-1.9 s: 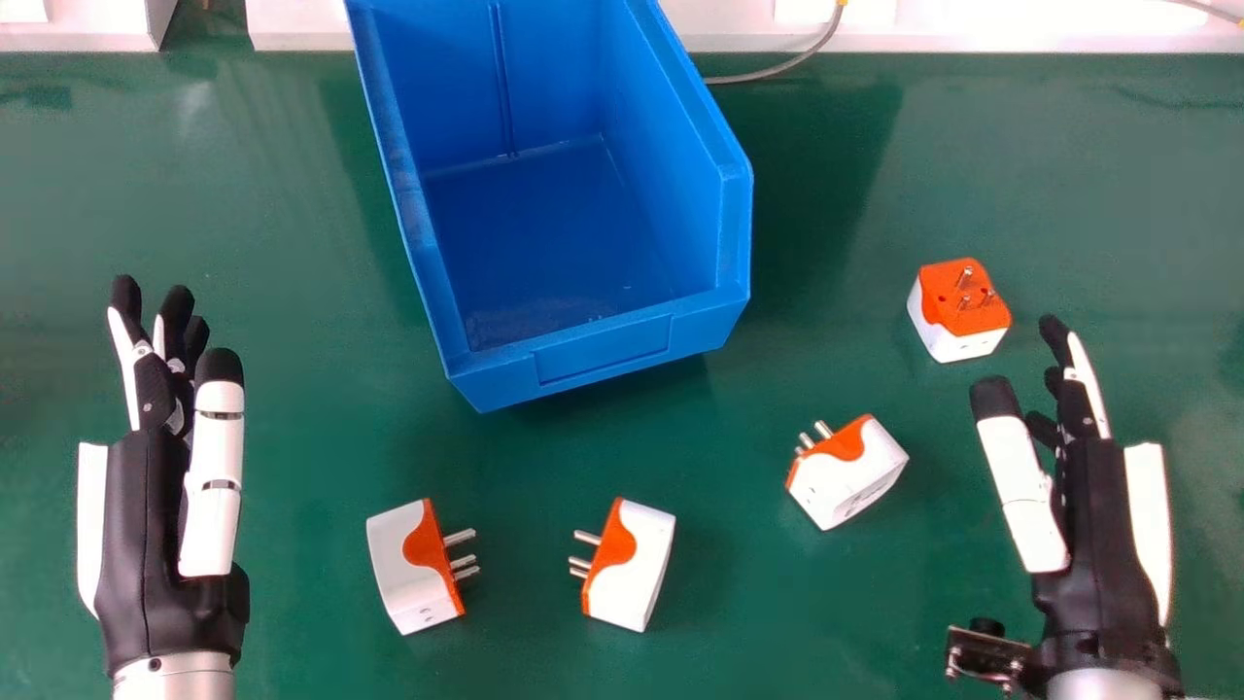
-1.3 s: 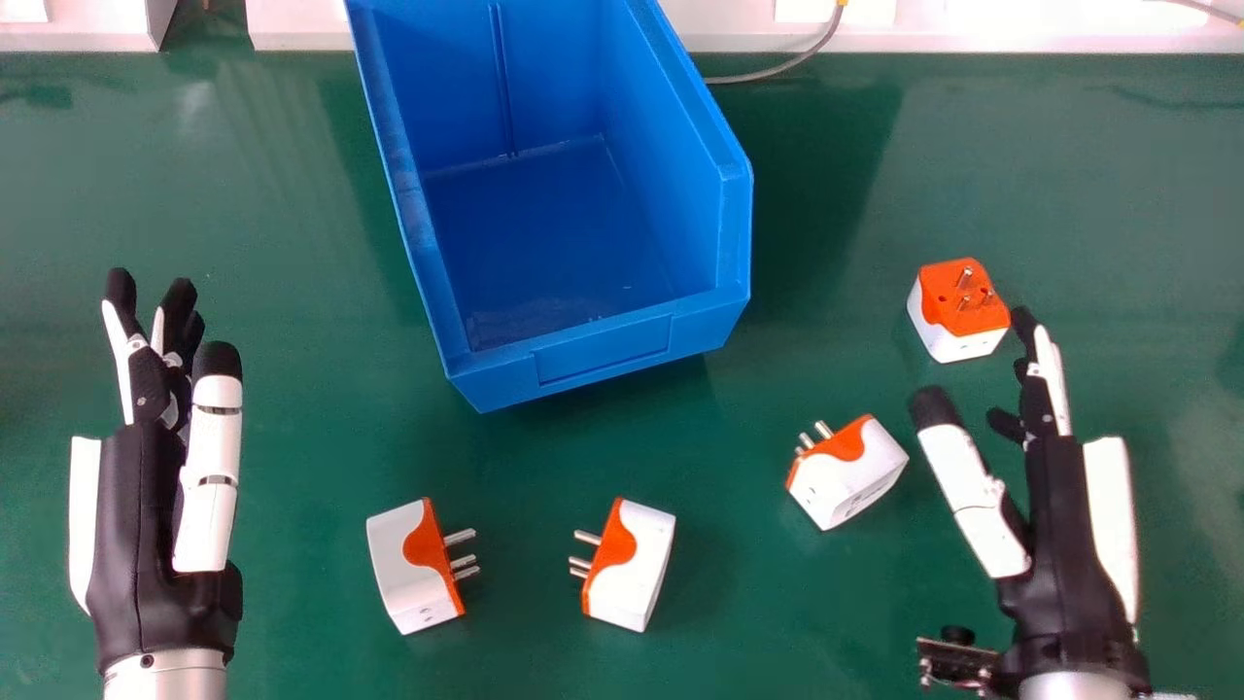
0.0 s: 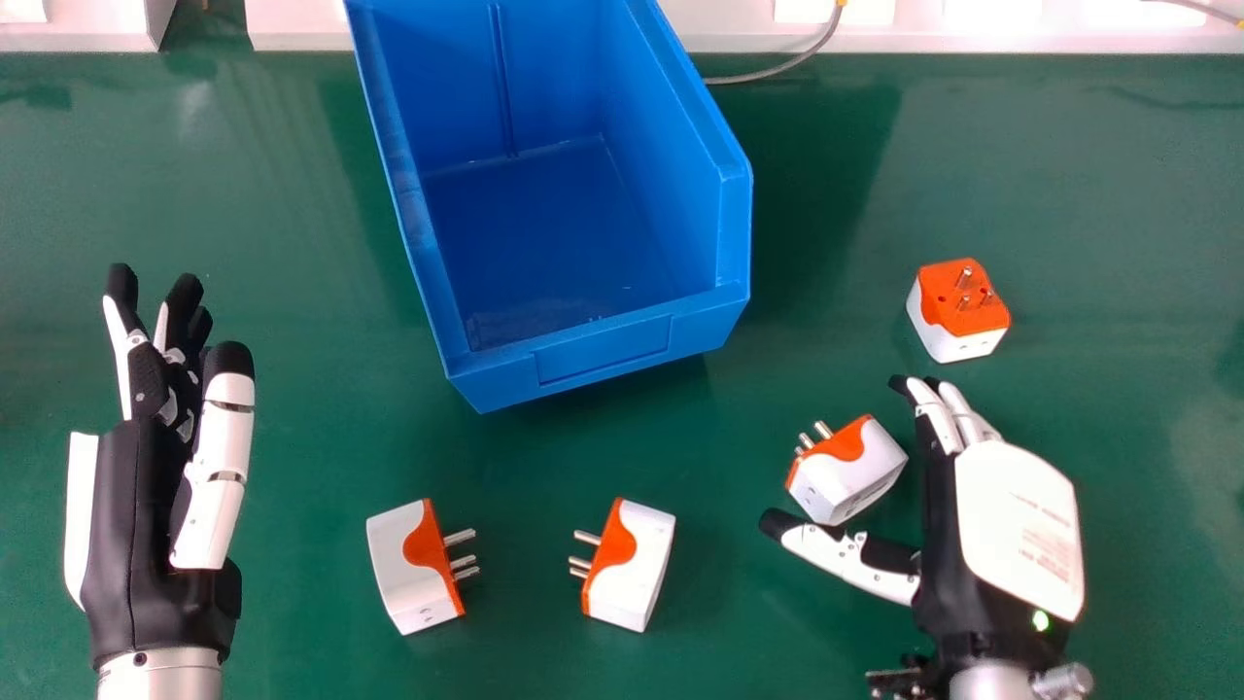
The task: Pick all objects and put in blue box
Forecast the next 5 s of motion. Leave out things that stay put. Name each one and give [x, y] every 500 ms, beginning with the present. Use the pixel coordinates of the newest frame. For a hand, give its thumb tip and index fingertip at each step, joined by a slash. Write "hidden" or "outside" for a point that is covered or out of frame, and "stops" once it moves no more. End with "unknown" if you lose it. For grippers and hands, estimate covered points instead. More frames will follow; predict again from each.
white and orange plug adapter: [848, 471] [852, 469] [857, 467] [866, 469] [877, 472] [864, 452] [775, 404] [651, 351] [578, 248] [527, 111] [496, 121]
left robot hand: [229, 352]/[121, 272] [221, 352]/[115, 274] [213, 352]/[109, 275] [214, 355]/[107, 279] [221, 359]/[108, 283] [226, 362]/[110, 286] [227, 361]/[114, 286] [225, 361]/[116, 287] [224, 369]/[118, 295] [231, 383]/[126, 309] [227, 387]/[128, 315]
right robot hand: [770, 521]/[898, 383] [782, 519]/[887, 381] [794, 516]/[875, 378] [805, 518]/[875, 389] [816, 524]/[882, 408] [800, 511]/[865, 394] [713, 481]/[769, 334] [601, 441]/[636, 275] [542, 342]/[555, 177] [507, 204]/[500, 47] [486, 210]/[468, 66]

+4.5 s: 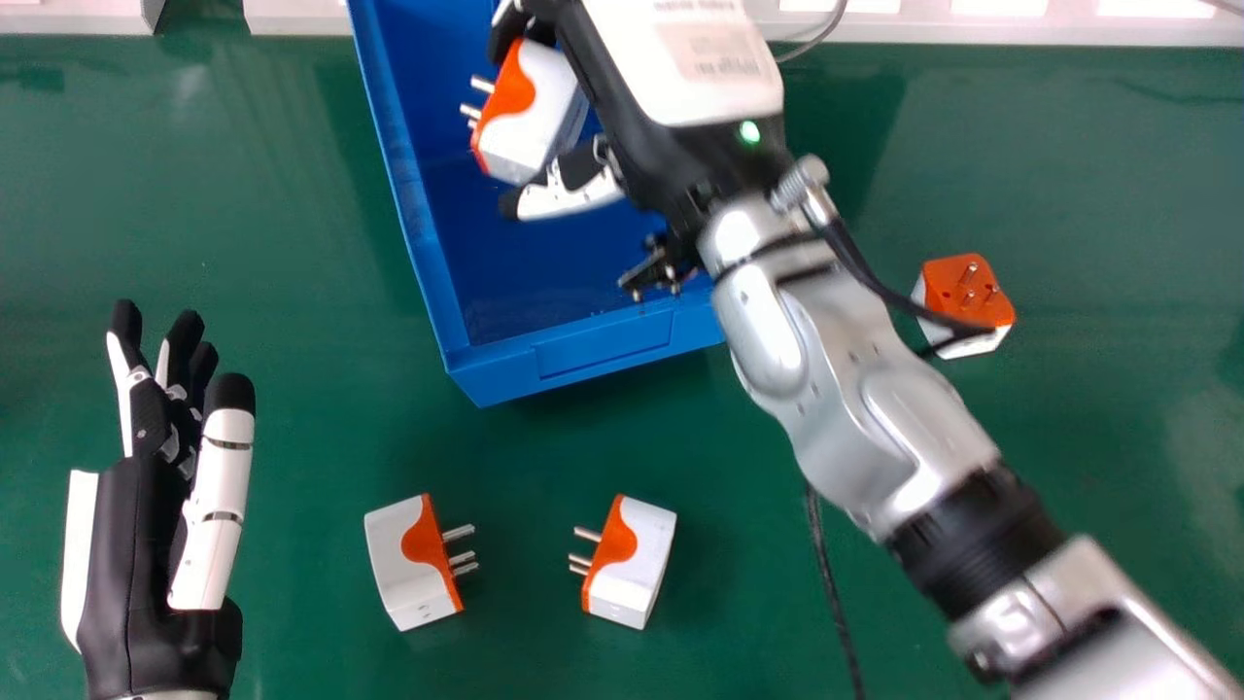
white and orange plug adapter: [527, 111] [496, 121] [489, 140] [499, 172] [564, 239] [586, 245] [599, 249] stops
left robot hand: [231, 383]/[126, 309] [227, 387]/[128, 315] [232, 392]/[133, 320] [237, 395]/[136, 322] [245, 386]/[140, 308] [256, 379]/[152, 303] [263, 375]/[159, 298] [264, 373]/[159, 296] [260, 371]/[152, 293] [256, 369]/[146, 288] [253, 367]/[143, 285]
right robot hand: [507, 204]/[500, 47] [486, 210]/[468, 66] [482, 227]/[464, 86] [481, 234]/[459, 81] [497, 227]/[462, 13] [531, 339]/[514, 75] [569, 470]/[566, 196] [610, 628]/[614, 404] [601, 647]/[599, 439] [608, 657]/[593, 462] [609, 659]/[591, 477]

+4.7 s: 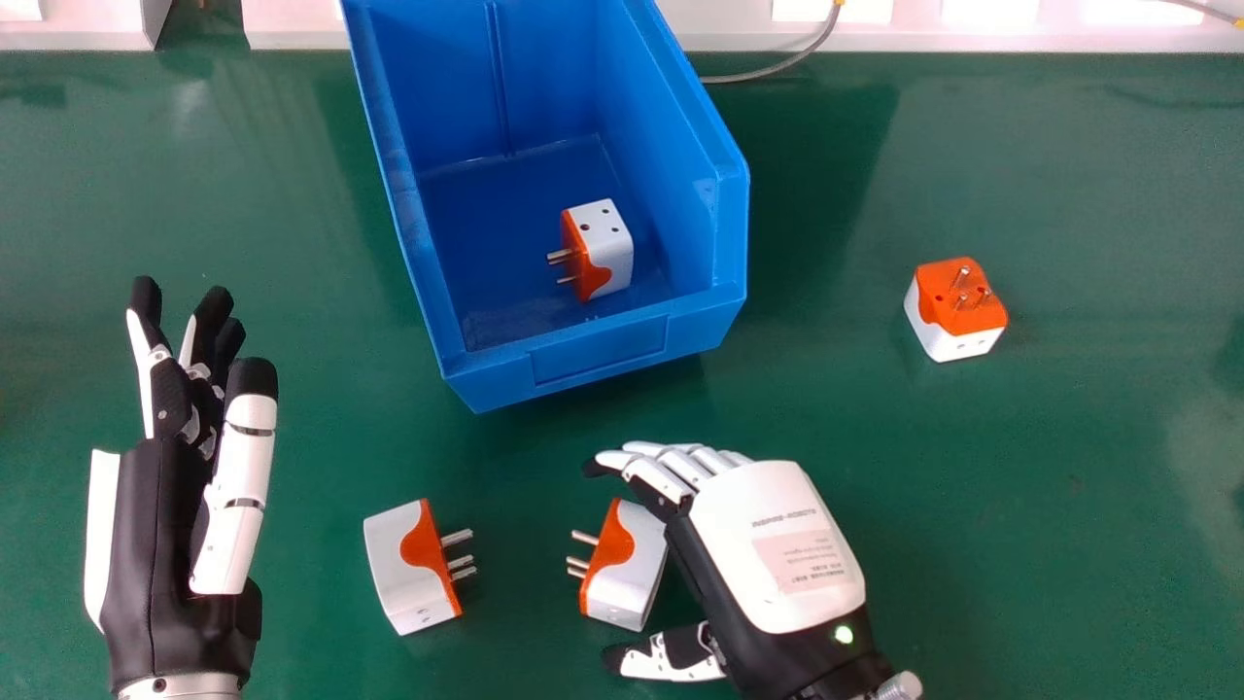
white and orange plug adapter: [599, 249] [599, 249] [599, 249] [599, 249] [599, 249] hidden [599, 241] [599, 241] [599, 241] [620, 240] [629, 238]
white and orange plug adapter: [626, 564] [625, 567] [625, 570] [624, 574] [615, 421] [577, 213] [539, 85] [529, 108] [521, 149] [499, 193] [490, 211]
left robot hand: [253, 367]/[144, 286] [253, 366]/[142, 284] [253, 365]/[140, 282] [253, 364]/[138, 280] [258, 356]/[148, 273] [261, 353]/[155, 270] [264, 363]/[154, 281] [258, 373]/[150, 294] [265, 378]/[162, 301] [274, 371]/[168, 292] [281, 363]/[173, 280]
right robot hand: [612, 659]/[591, 467] [606, 659]/[592, 484] [601, 659]/[592, 502] [595, 659]/[593, 519] [572, 516]/[582, 363] [529, 313]/[538, 149] [510, 180]/[505, 26] [520, 196]/[500, 57] [515, 233]/[490, 98] [502, 242]/[463, 40] [504, 257]/[473, 36]

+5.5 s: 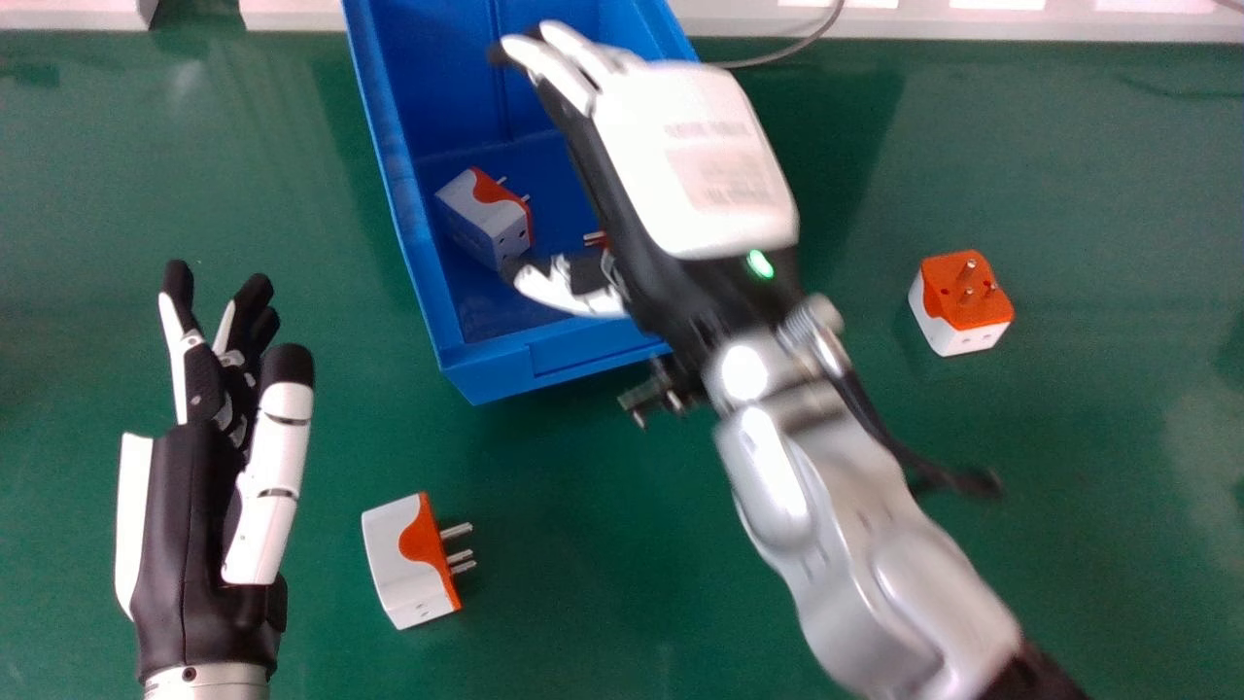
left robot hand: [288, 354]/[177, 268] [294, 341]/[187, 254] [293, 338]/[189, 254] [288, 341]/[182, 257] [287, 345]/[176, 258] [283, 348]/[170, 260] [276, 352]/[161, 262] [260, 354]/[150, 264] [258, 356]/[141, 265] stops
right robot hand: [509, 274]/[494, 52] [653, 436]/[680, 221] [823, 446]/[897, 247] [926, 385]/[1027, 210] [936, 350]/[1028, 201] [917, 346]/[992, 215] [910, 344]/[980, 220] [914, 352]/[966, 239] [914, 350]/[956, 254] [915, 348]/[947, 269] [904, 331]/[946, 261]

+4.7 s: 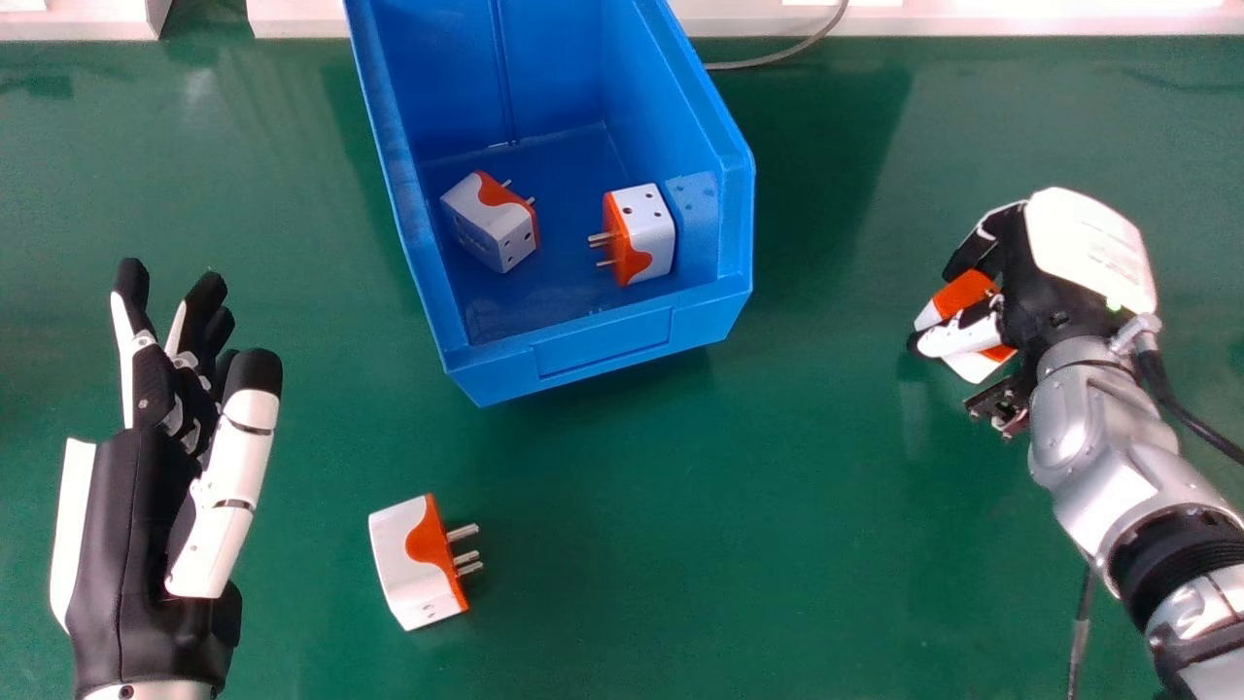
white and orange plug adapter: [968, 327] [958, 315] [970, 319] [982, 333] [989, 343] [992, 351] [997, 385] [982, 373] [984, 375] [976, 372] [970, 370]
left robot hand: [257, 358]/[132, 266] [266, 356]/[132, 261] [272, 356]/[132, 261] [274, 350]/[132, 255] [273, 348]/[132, 253] [271, 348]/[131, 253] [272, 350]/[132, 255] [270, 340]/[132, 243] [272, 340]/[132, 243] [258, 340]/[116, 243] [246, 339]/[102, 243]
right robot hand: [914, 344]/[949, 270] [898, 323]/[945, 255] [888, 301]/[956, 243] [893, 300]/[956, 242] [896, 303]/[959, 245] [899, 309]/[963, 252] [910, 350]/[968, 278] [900, 369]/[1022, 222] [908, 385]/[1032, 224] [906, 395]/[989, 270] [903, 400]/[953, 310]

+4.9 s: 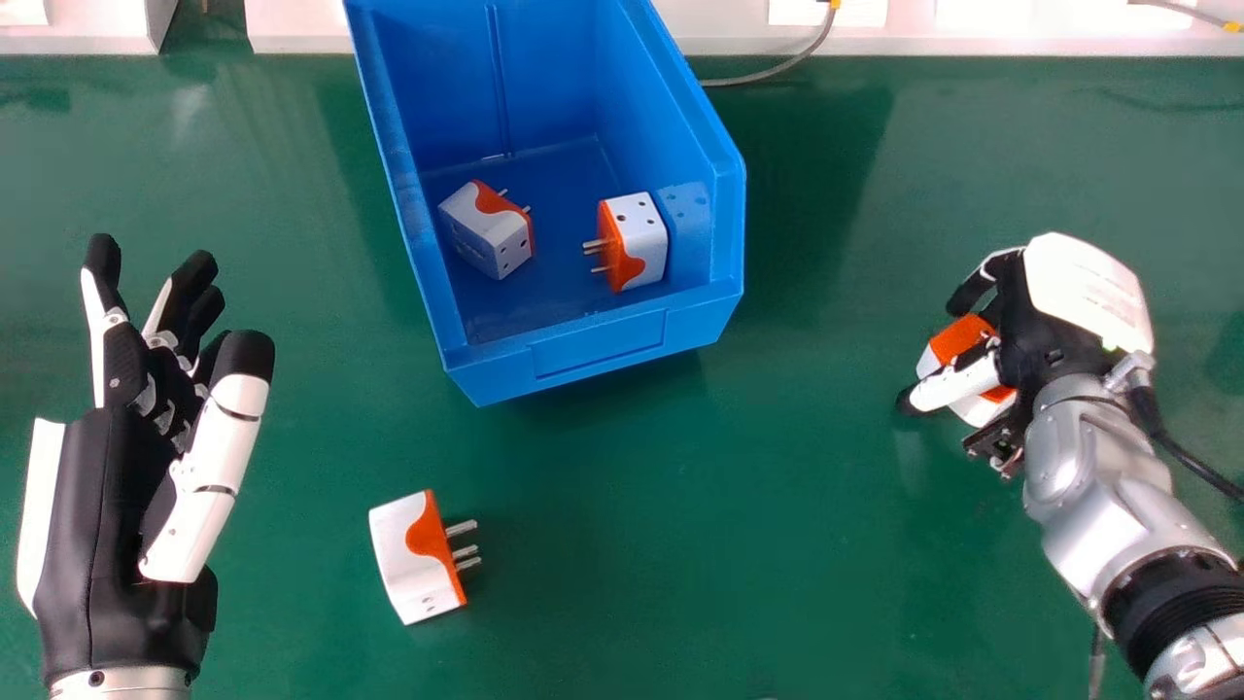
white and orange plug adapter: [970, 369] [971, 368] [965, 347] [930, 327] [840, 378] [703, 346] [595, 237] [520, 178] [532, 256] [562, 276] [562, 276]
left robot hand: [247, 340]/[103, 243] [245, 334]/[97, 239] [247, 327]/[97, 229] [258, 326]/[107, 229] [264, 322]/[114, 225] [271, 320]/[117, 224] [275, 328]/[121, 235] [282, 336]/[127, 245] [290, 345]/[139, 254] stops
right robot hand: [904, 402]/[954, 307] [901, 384]/[951, 315] [889, 347]/[946, 287] [847, 320]/[914, 253] [752, 381]/[820, 290] [613, 366]/[670, 254] [507, 261]/[557, 152] [437, 186]/[475, 84] [443, 193]/[461, 100] [448, 190]/[466, 85] [445, 155]/[474, 33]

